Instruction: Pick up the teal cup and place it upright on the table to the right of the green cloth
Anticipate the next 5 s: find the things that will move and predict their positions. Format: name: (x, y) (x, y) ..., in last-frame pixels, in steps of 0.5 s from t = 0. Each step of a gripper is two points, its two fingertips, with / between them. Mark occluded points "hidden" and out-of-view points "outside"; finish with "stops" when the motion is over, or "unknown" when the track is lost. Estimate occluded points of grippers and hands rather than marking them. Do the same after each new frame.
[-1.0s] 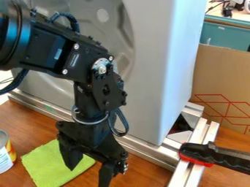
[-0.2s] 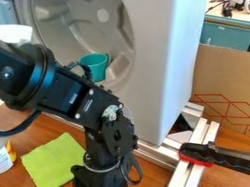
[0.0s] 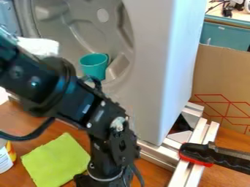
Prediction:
teal plastic cup: hidden hidden hidden hidden (113, 180) (116, 165) (114, 166) (115, 167) (120, 163) stops
black robot gripper: outside outside outside outside (97, 177)/(107, 179) (102, 161)/(111, 161) (101, 163)/(110, 161) (101, 163)/(112, 163) (104, 159)/(119, 163) (78, 137)/(102, 150) (20, 129)/(41, 148)

